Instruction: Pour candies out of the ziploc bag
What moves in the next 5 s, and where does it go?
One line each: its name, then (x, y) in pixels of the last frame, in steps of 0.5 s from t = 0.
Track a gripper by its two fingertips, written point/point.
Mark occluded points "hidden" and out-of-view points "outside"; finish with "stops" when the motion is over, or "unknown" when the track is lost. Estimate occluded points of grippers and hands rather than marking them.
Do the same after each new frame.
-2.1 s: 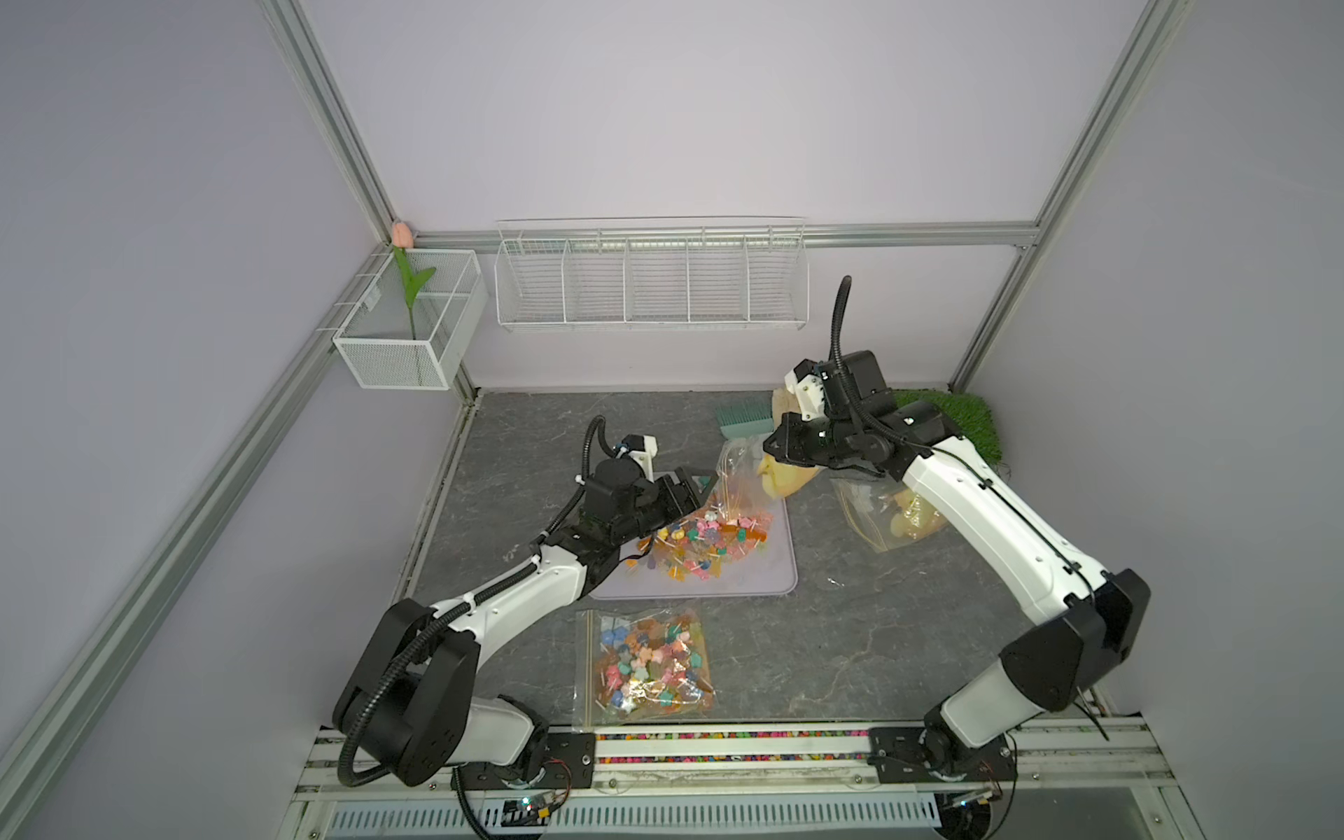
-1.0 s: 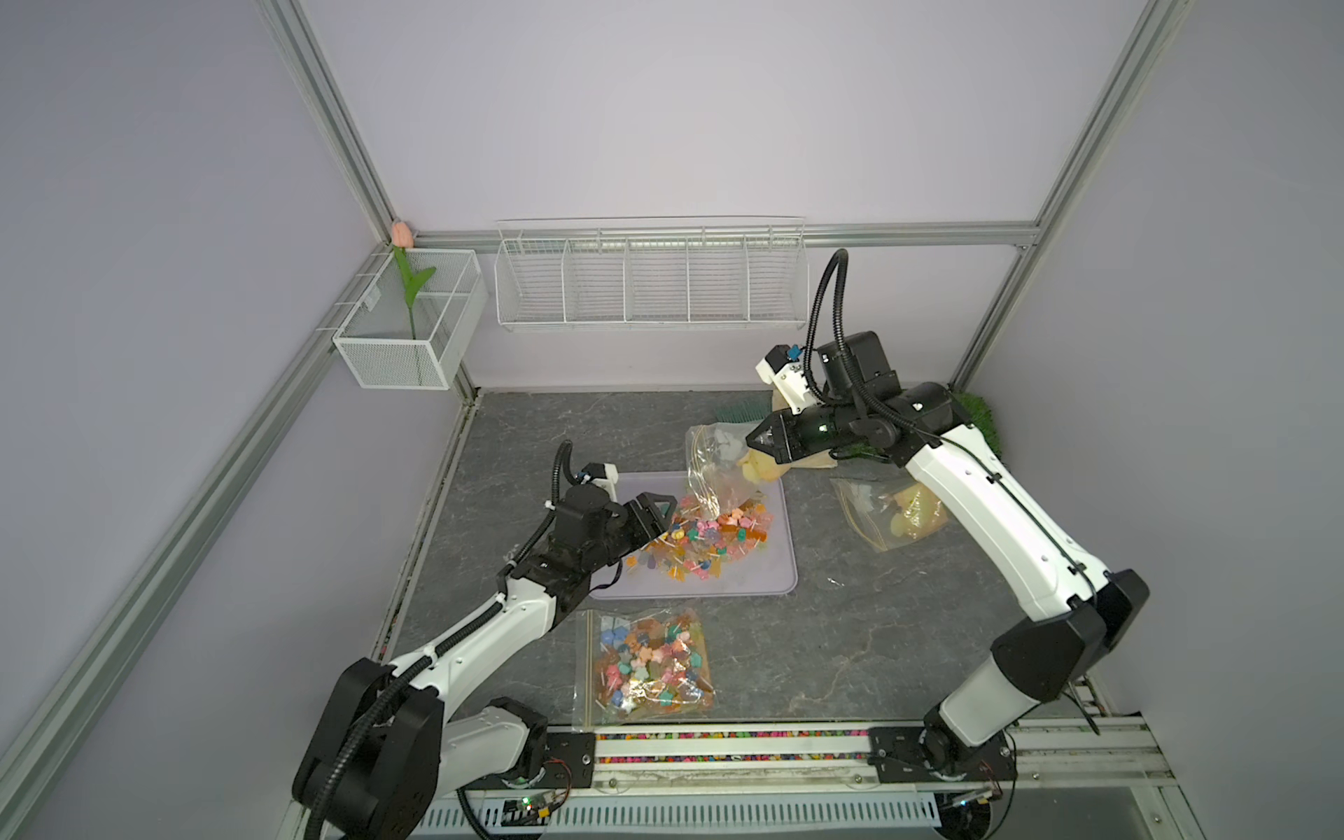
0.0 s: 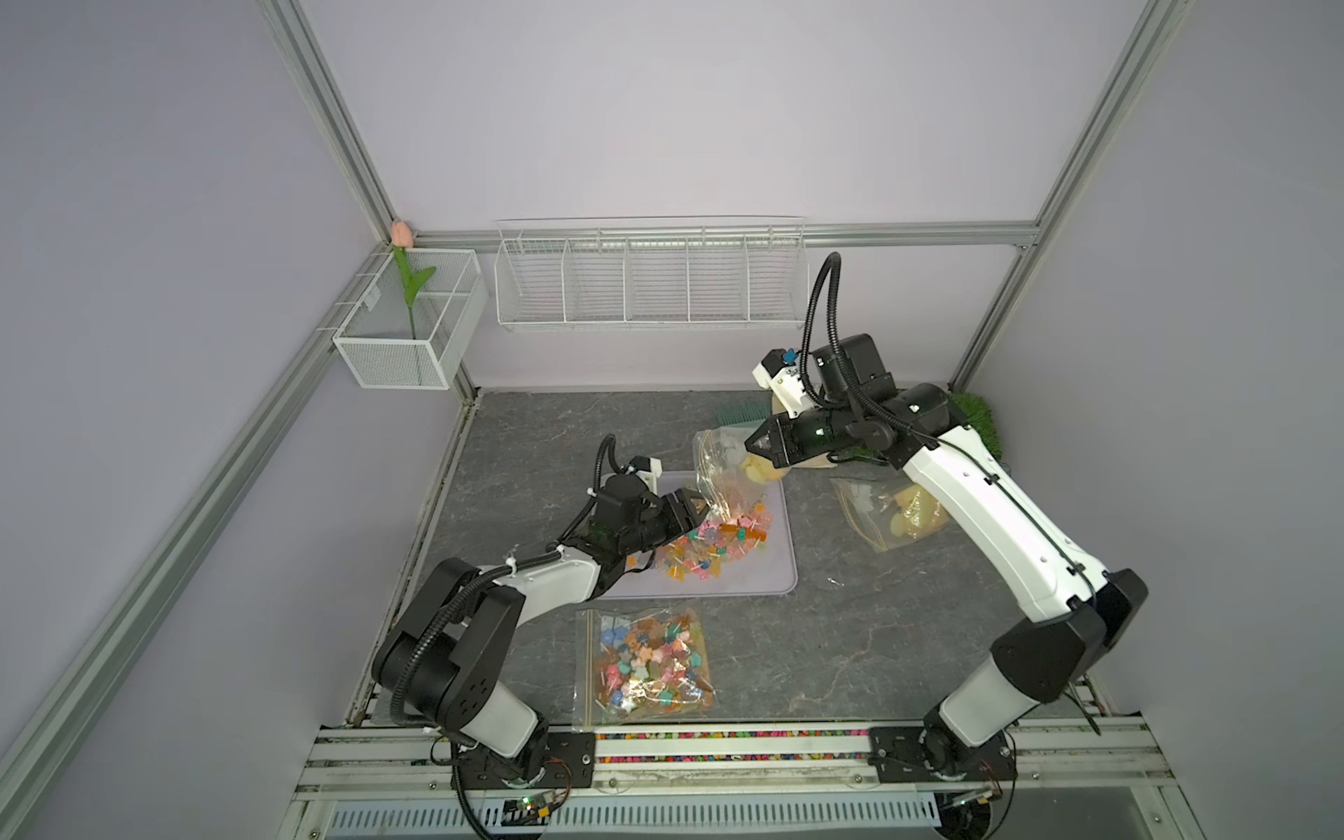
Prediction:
clear ziploc bag with yellow patch: (735, 466) (730, 454) (766, 446) (846, 452) (922, 516) (933, 561) (939, 557) (952, 579) (931, 577) (911, 556) (900, 546)
robot's left gripper: (692, 514)/(714, 501) (703, 523)/(723, 511) (694, 519)/(715, 506) (637, 490)/(674, 471) (630, 497)/(669, 478) (618, 514)/(660, 491) (574, 537)/(616, 503) (583, 539)/(623, 507) (716, 551)/(757, 545) (806, 545)/(847, 552) (849, 540)/(892, 565)
robot's right gripper: (748, 445)/(749, 444) (756, 427)/(757, 427) (766, 423)/(768, 423) (890, 415)/(891, 416) (970, 474)/(971, 476) (974, 517)/(995, 553) (909, 498)/(955, 521) (923, 516)/(971, 545) (887, 503)/(926, 533) (885, 483)/(919, 516) (877, 471)/(905, 506)

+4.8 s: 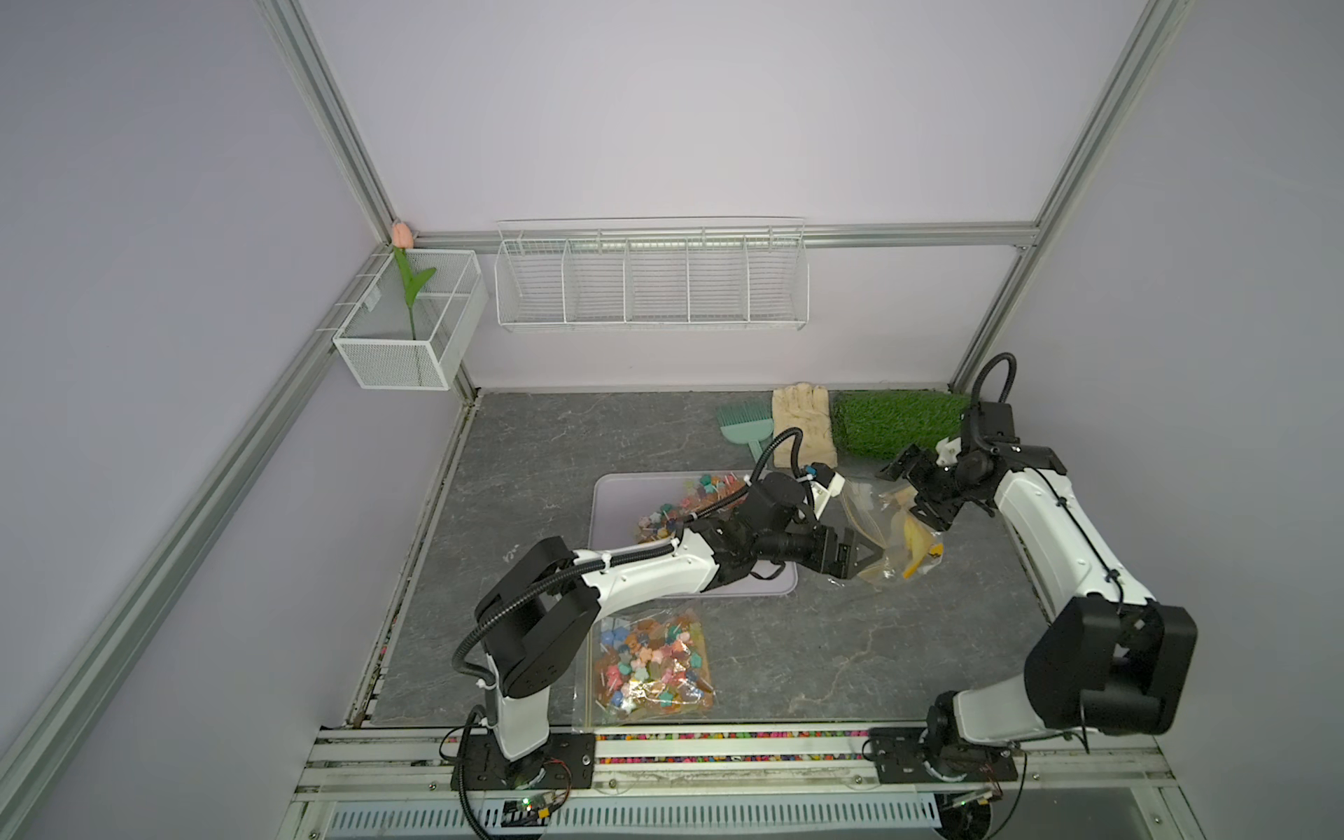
clear ziploc bag with yellow patch: (901, 546) (899, 546) (905, 546) (939, 567) (943, 583) stops
robot's left gripper: (840, 539)/(883, 556) (870, 536)/(913, 573) (908, 538)/(919, 547) (925, 537)/(953, 559) (855, 510)/(900, 534) (730, 443)/(780, 449) (577, 534)/(636, 519) (566, 649)/(618, 624) (582, 661)/(617, 639) (567, 660)/(605, 634) (581, 659)/(602, 642)
robot's right gripper: (880, 471)/(910, 506) (875, 469)/(900, 507) (890, 460)/(911, 500) (928, 438)/(948, 480) (936, 438)/(957, 479) (872, 441)/(904, 464) (772, 510)/(814, 513) (757, 548)/(801, 543) (760, 544)/(805, 538) stops

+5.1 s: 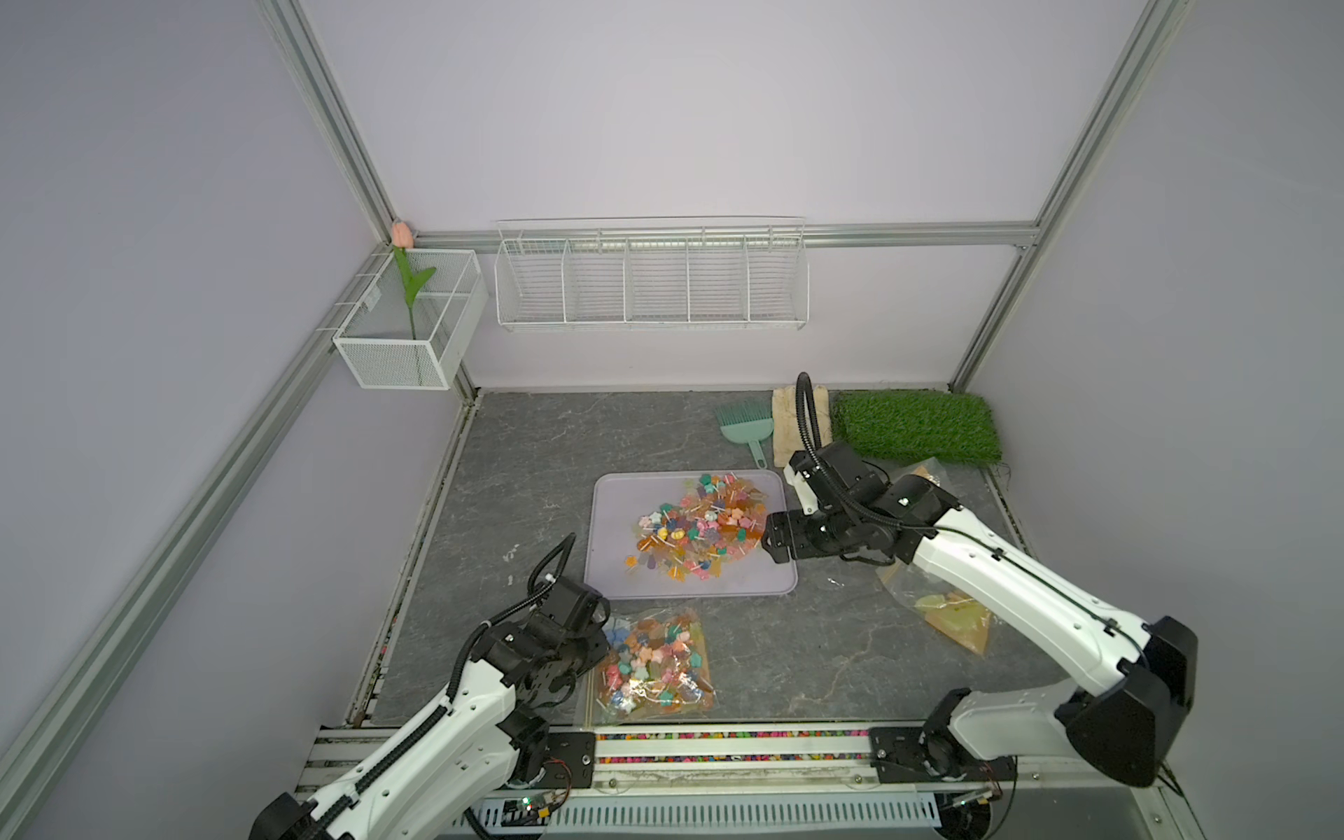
ziploc bag of colorful candies: (647, 664) (659, 666) (693, 671) (717, 657) (723, 636) (721, 628) (705, 638) stops
robot's left gripper: (586, 656)/(602, 644) (611, 652)/(613, 651) (671, 634)/(673, 633) (712, 598)/(714, 597) (723, 571)/(725, 571) (684, 592)/(687, 592) (646, 620)/(665, 613) (584, 607)/(603, 592) (558, 621)/(578, 604) stops
robot's right gripper: (763, 540)/(808, 534) (766, 538)/(812, 533) (782, 534)/(829, 530) (800, 544)/(848, 544) (803, 538)/(851, 540) (785, 550)/(832, 550) (752, 583)/(799, 582) (677, 578)/(732, 583) (641, 602)/(681, 611) (640, 607)/(674, 616) (645, 610)/(669, 616)

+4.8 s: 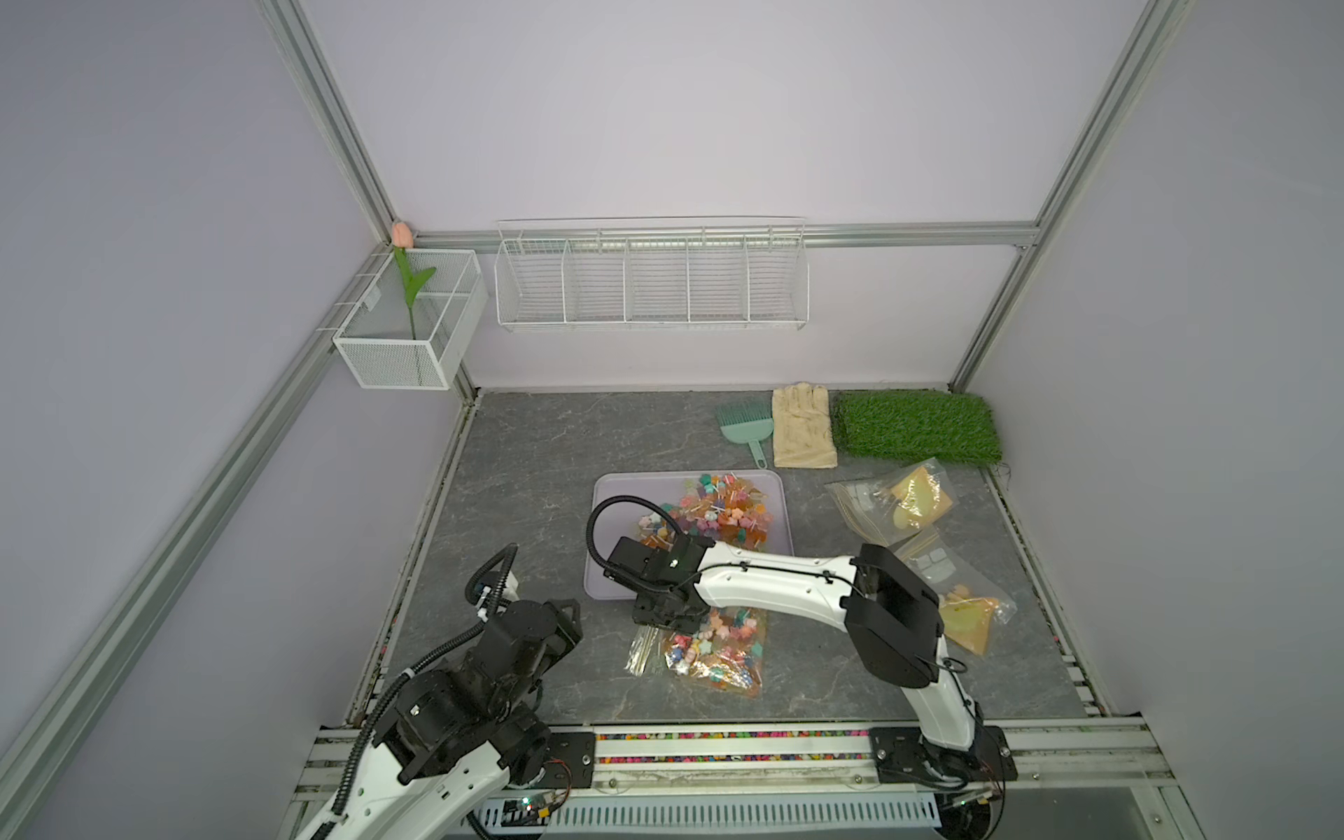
robot's left gripper: (557, 622)/(577, 604) (554, 622)/(574, 605) (552, 623)/(574, 605) (553, 623)/(574, 605) (553, 624)/(575, 606) (583, 626)/(612, 608) (604, 640)/(631, 626) (615, 639)/(638, 629) (624, 633)/(646, 625) (634, 620)/(650, 615) (641, 623)/(655, 619)

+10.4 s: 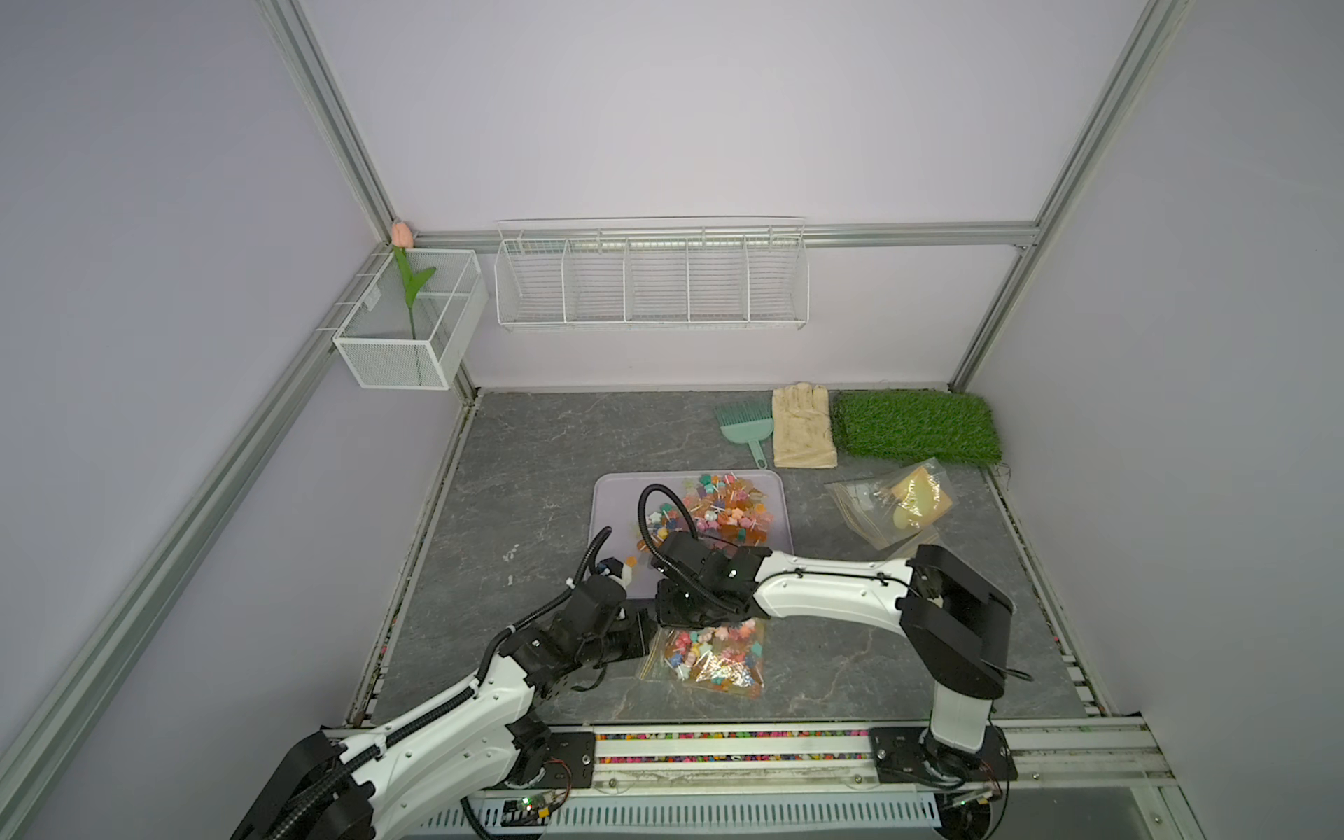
robot's left gripper: (654, 628)/(656, 627) (654, 627)/(656, 627) (653, 627)/(655, 626) (650, 627)/(653, 627) (645, 627)/(647, 626) (644, 626)/(646, 625) (643, 621)/(645, 620) (628, 627)/(630, 626) (622, 627)/(624, 627) (605, 618)/(640, 607) (605, 599)/(641, 588)
robot's right gripper: (653, 611)/(663, 612) (655, 611)/(667, 613) (654, 614)/(663, 615) (651, 615)/(654, 615) (655, 616)/(656, 616) (656, 614)/(657, 615) (658, 611)/(660, 611) (677, 617)/(679, 617) (682, 603)/(683, 603) (686, 598)/(688, 598) (665, 599)/(686, 596)

